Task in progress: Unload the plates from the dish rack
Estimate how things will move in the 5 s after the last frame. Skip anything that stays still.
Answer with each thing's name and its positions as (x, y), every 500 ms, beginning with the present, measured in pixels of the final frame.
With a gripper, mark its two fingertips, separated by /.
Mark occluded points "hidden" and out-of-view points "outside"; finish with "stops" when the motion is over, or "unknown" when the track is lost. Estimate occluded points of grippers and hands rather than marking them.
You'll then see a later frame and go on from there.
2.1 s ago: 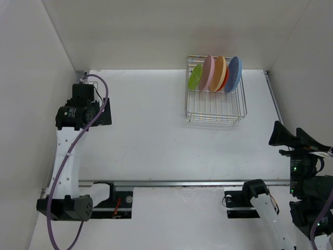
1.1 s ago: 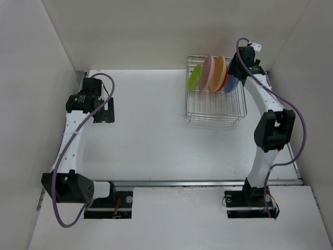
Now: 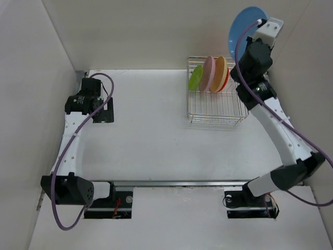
blue plate: (249, 34) (161, 97) (135, 132) (134, 136) stops
small orange plate: (223, 79) (223, 79) (223, 79) (223, 79) (223, 79) (223, 79) (226, 76) (231, 63) (197, 83) (146, 129) (141, 129)
robot's left gripper: (84, 122)/(107, 121) (82, 122)/(106, 120) (82, 122)/(105, 120) (81, 122)/(105, 120) (84, 122)/(107, 121) (121, 123)/(137, 128) (123, 124)/(139, 129) (121, 122)/(137, 127) (118, 116)/(135, 122) (121, 123)/(132, 127) (128, 129)/(130, 130)
robot's right gripper: (266, 45)/(266, 45) (162, 98)/(162, 98) (147, 128)/(151, 127) (176, 84)/(185, 83) (236, 72)/(240, 74) (228, 74)/(233, 76) (228, 78)/(229, 78) (256, 51)/(257, 51) (195, 84)/(195, 83) (150, 125)/(150, 125) (148, 126)/(148, 125)

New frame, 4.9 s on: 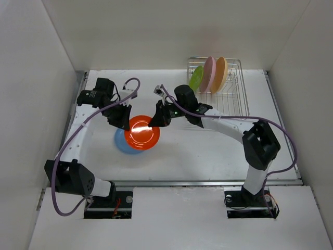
small orange plate: (142, 132) (134, 114) (107, 104) (110, 108) stops
yellow plate: (219, 75) (219, 75) (219, 75) (219, 75) (219, 75) (219, 75) (220, 74) (239, 40) (160, 80) (135, 134) (133, 135)
robot's left gripper: (128, 129)/(130, 129) (120, 116)/(121, 116) (99, 111)/(99, 110) (101, 117)/(103, 114) (98, 123)/(105, 113) (88, 122)/(99, 111) (85, 121)/(99, 112) (88, 122)/(102, 114) (87, 122)/(102, 116) (85, 125)/(101, 119) (85, 126)/(101, 120)
robot's right gripper: (148, 125)/(148, 125) (152, 110)/(159, 107) (168, 89)/(178, 85) (183, 88)/(197, 87) (223, 66)/(239, 72) (219, 71)/(230, 74) (232, 74)/(232, 74) (257, 45)/(257, 45) (178, 75)/(178, 75) (148, 123)/(148, 123) (143, 125)/(148, 122)

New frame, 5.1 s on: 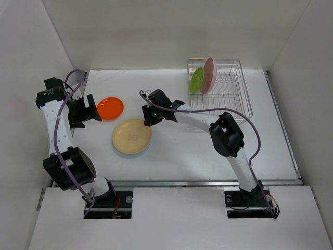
pink plate: (209, 76) (209, 76) (209, 76) (209, 76) (192, 74) (159, 73) (133, 135) (134, 139) stops
robot's right gripper: (145, 124)/(148, 123) (151, 112)/(161, 108) (210, 60)/(226, 64) (216, 74)/(218, 75) (238, 54)/(240, 54) (174, 70)/(175, 70) (144, 126)/(145, 126) (146, 127)/(151, 125) (152, 109)/(163, 104) (202, 67)/(216, 70) (204, 80)/(204, 80)

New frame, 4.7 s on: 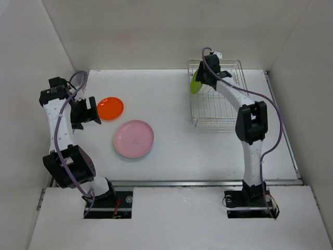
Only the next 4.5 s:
small green plate: (197, 81) (201, 75) (197, 65) (137, 130) (136, 126) (122, 113) (110, 107) stops
robot's left gripper: (84, 128)/(100, 122) (84, 128)/(100, 123) (96, 123)/(113, 122) (114, 123)/(127, 124) (124, 128)/(126, 129) (117, 113)/(118, 113) (100, 112)/(101, 111) (96, 121)/(103, 116) (84, 116)/(96, 110) (43, 127)/(67, 118)
robot's right gripper: (200, 78)/(208, 80) (212, 76)/(212, 76) (201, 61)/(201, 61) (145, 122)/(145, 122) (142, 119)/(143, 119) (141, 105)/(148, 102) (149, 106)/(155, 104) (152, 112)/(158, 110) (171, 101)/(183, 99) (220, 106)/(238, 109)

